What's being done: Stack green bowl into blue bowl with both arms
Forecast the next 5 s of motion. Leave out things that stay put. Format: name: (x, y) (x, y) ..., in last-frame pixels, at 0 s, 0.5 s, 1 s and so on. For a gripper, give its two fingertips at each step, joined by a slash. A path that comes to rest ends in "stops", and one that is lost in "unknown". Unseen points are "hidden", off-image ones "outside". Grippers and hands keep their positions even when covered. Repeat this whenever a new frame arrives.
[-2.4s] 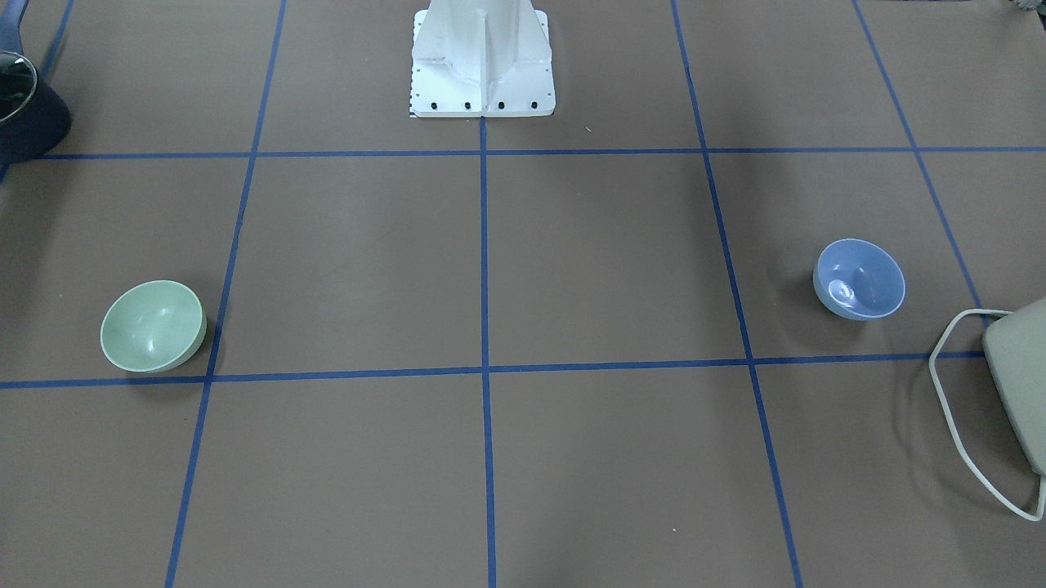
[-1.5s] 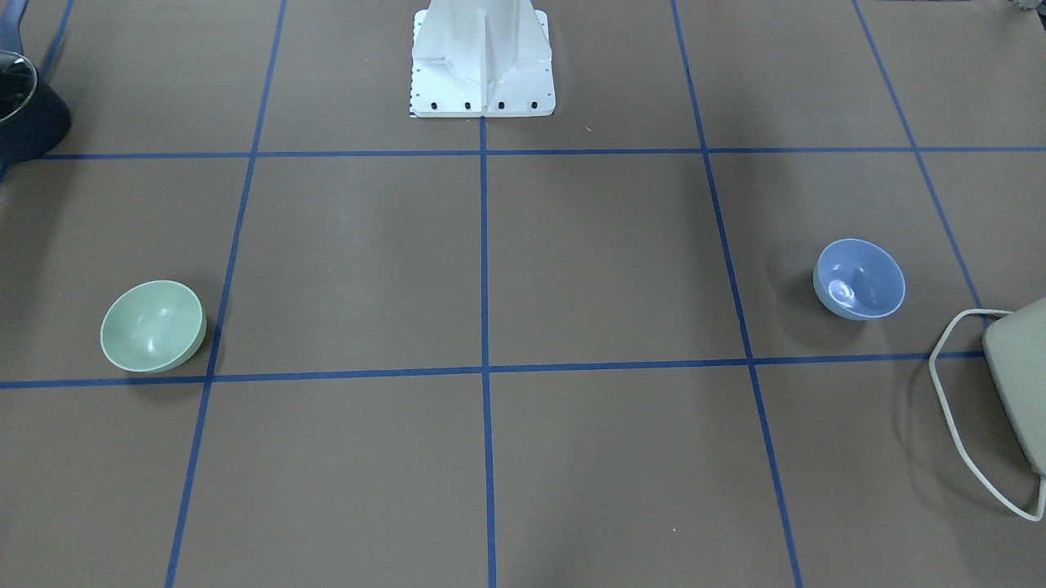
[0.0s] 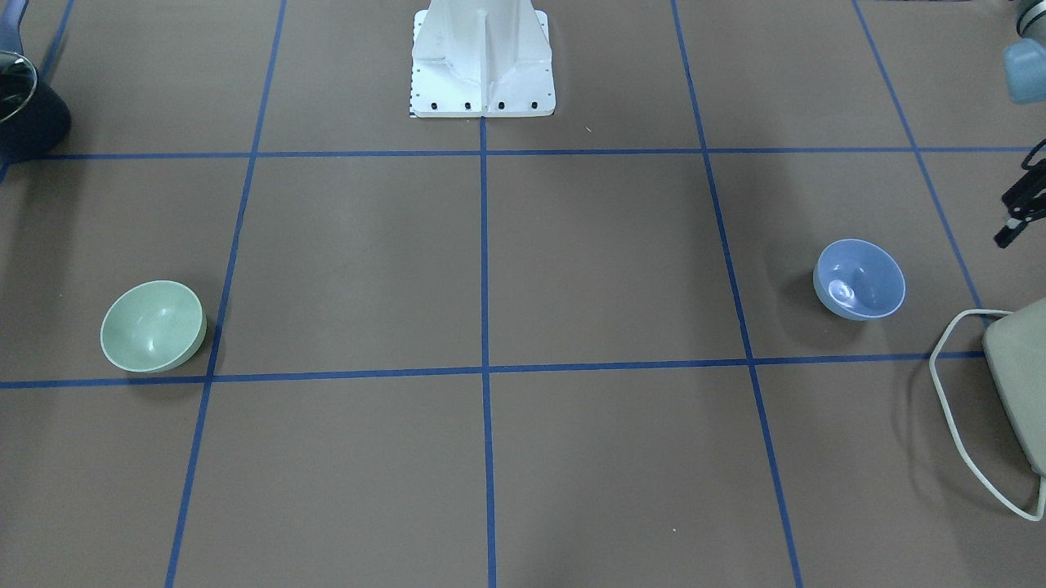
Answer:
blue bowl: (858, 279) (858, 279) (858, 279) (847, 277) (808, 268) (692, 260) (572, 252) (478, 246) stops
robot's left gripper: outside/(1001, 246) (972, 286)/(914, 276) (933, 297)/(880, 287) (899, 298)/(886, 294) (853, 284)/(850, 283) (674, 272)/(672, 272) (546, 255)/(544, 255) (522, 249)/(520, 248) (521, 253)/(518, 252) (533, 257)/(504, 252) (666, 273)/(599, 259)

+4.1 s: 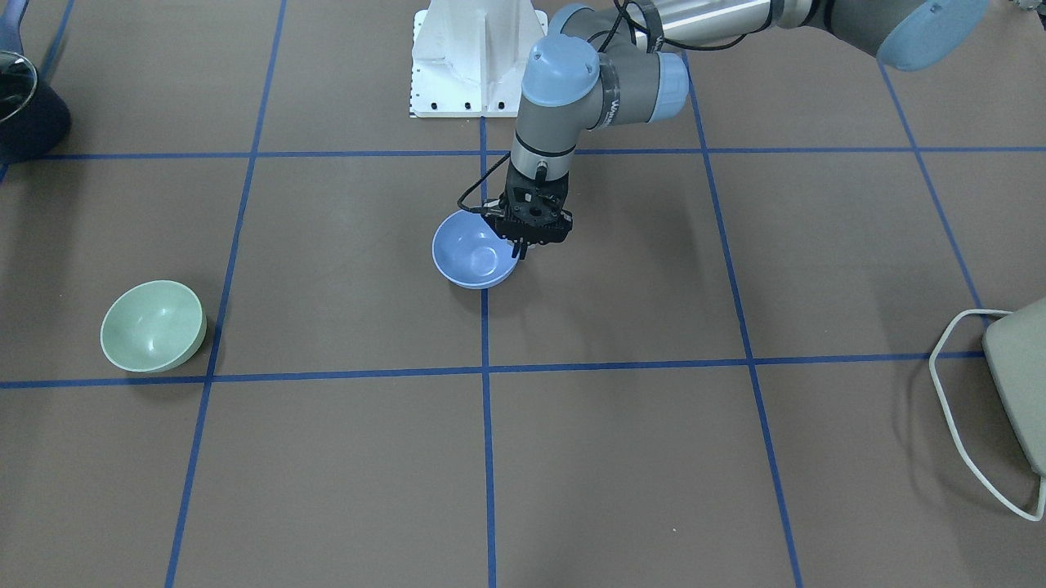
green bowl: (154, 327) (154, 327) (154, 327) (154, 327) (154, 327) (154, 327) (154, 327) (155, 324) (168, 321) (238, 320) (309, 311)
robot's left gripper: (521, 253)/(517, 253) (536, 258)/(503, 252) (696, 276)/(628, 261) (1012, 291)/(929, 272) outside outside stops
robot's right gripper: outside outside outside outside (26, 293)/outside (86, 297)/(10, 308) (120, 324)/(60, 336) (127, 330)/(84, 339) (113, 334)/(110, 335) (162, 345)/(159, 346) (274, 316)/(271, 317)

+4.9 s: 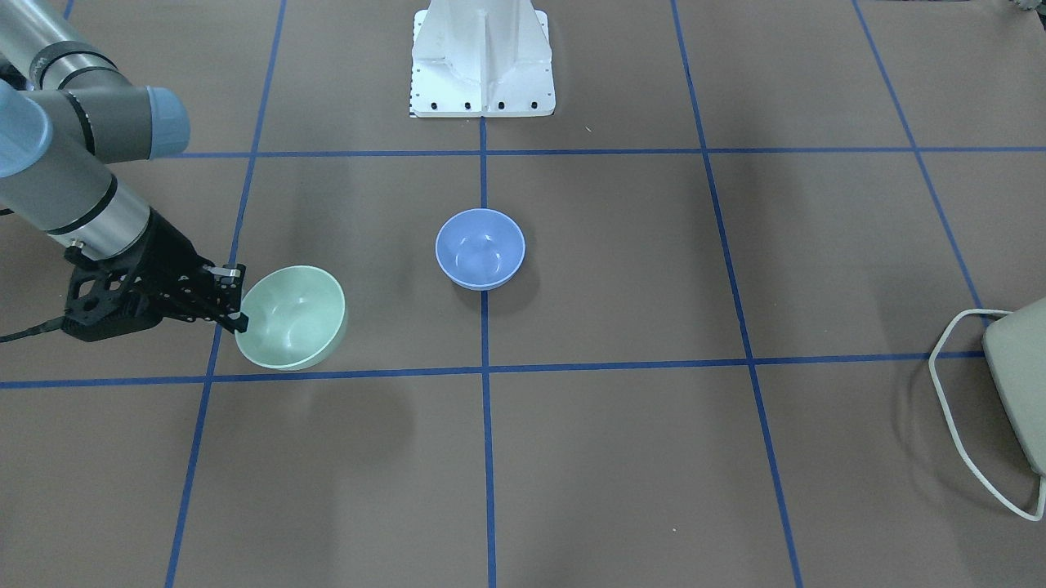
green bowl: (291, 319) (361, 290) (432, 262) (482, 241) stops
robot's right gripper: (246, 329)/(243, 329) (372, 288)/(369, 288) (439, 249)/(437, 249) (438, 243)/(436, 243) (439, 240)/(436, 240) (438, 240)/(436, 240) (442, 251)/(419, 252) (358, 303)/(290, 308) (104, 339)/(21, 354) outside outside

